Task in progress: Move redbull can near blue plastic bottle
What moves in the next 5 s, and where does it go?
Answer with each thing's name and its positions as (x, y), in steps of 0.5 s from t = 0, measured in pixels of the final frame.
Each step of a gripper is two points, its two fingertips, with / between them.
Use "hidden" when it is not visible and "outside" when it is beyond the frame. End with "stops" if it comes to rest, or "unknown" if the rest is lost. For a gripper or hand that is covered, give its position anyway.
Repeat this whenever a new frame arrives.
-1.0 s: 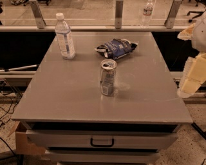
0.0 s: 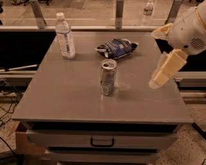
silver Red Bull can: (108, 77) (108, 77) (108, 77) (108, 77) (108, 77) (108, 77) (108, 77) (108, 77) (107, 76) (108, 70) (110, 63)
robot gripper: (151, 85)/(152, 34) (137, 85)/(138, 36) (122, 85)/(124, 37) (112, 86)/(114, 39) (110, 88)/(113, 43) (109, 92)/(112, 49) (107, 95)/(111, 54) (102, 88)/(107, 60) (98, 80)/(103, 65) (99, 73)/(104, 59) (101, 66)/(106, 52)

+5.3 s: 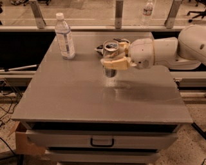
silver Red Bull can: (110, 59) (107, 51) (102, 41) (94, 32) (83, 33) (78, 39) (76, 43) (76, 46) (76, 48) stops
robot gripper: (101, 62)/(107, 48) (98, 54)/(103, 41) (93, 44)/(98, 31) (85, 34)/(90, 23) (76, 33)/(80, 24) (70, 38)/(75, 29) (69, 43)/(73, 34) (68, 46)/(73, 36) (68, 50)/(74, 38) (69, 54)/(77, 38) (74, 57)/(85, 37)

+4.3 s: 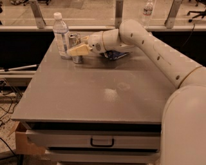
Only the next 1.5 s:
robot gripper: (68, 53)/(75, 38) (73, 56)/(83, 37) (77, 60)/(91, 37) (80, 62)/(96, 37)

